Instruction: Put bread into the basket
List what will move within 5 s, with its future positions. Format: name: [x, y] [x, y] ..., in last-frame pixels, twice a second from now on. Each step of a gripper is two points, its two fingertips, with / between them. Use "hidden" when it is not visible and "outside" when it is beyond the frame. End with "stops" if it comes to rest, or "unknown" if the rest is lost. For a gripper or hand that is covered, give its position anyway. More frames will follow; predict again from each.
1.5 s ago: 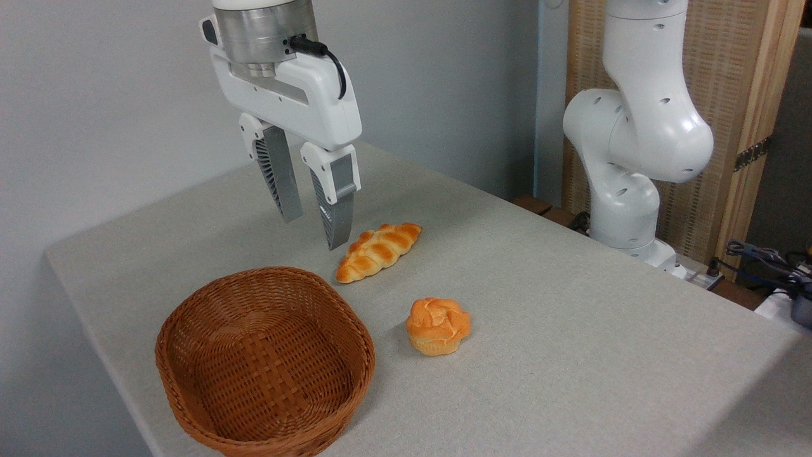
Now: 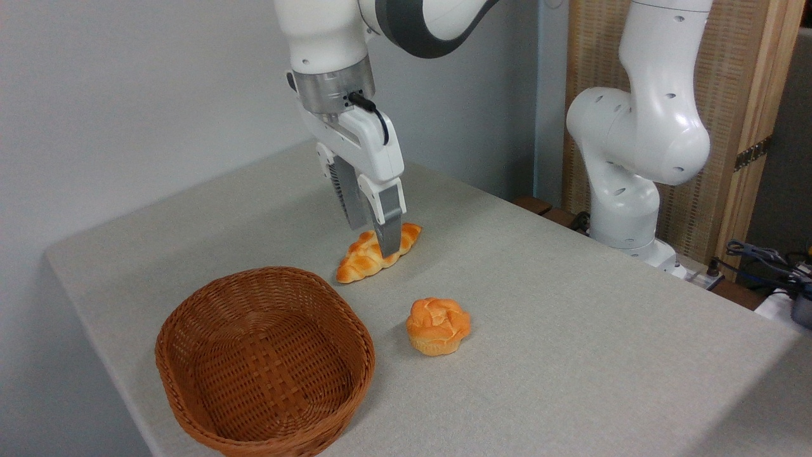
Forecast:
round orange bread roll: [439, 326] [439, 326] [439, 326] [439, 327] [440, 327] [445, 323] [449, 317] [386, 298] [310, 323] [291, 355] [287, 367]
white gripper with grey fingers: [391, 253]/[359, 226] [415, 289]/[393, 263] [439, 325]/[426, 301] [445, 339]/[435, 313] [445, 344]/[435, 316] [452, 342]/[442, 318] [456, 331]/[448, 314] [396, 308]/[385, 294] [322, 334]/[311, 318] [301, 371]/[293, 351] [303, 382]/[294, 354]

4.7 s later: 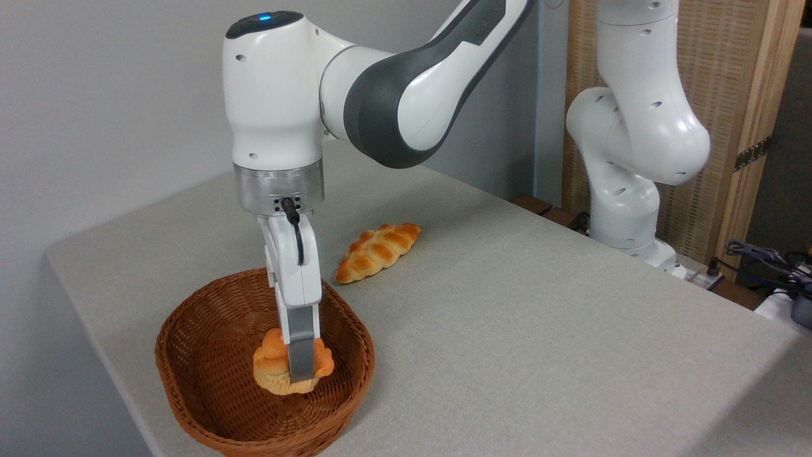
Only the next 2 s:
round orange bread roll: [293, 361] [283, 372] [277, 378] stops
white gripper with grey fingers: [302, 378]/[296, 358] [304, 384]/[293, 352] [307, 370]/[288, 331] [322, 293]/[291, 258] [341, 217]/[302, 189]

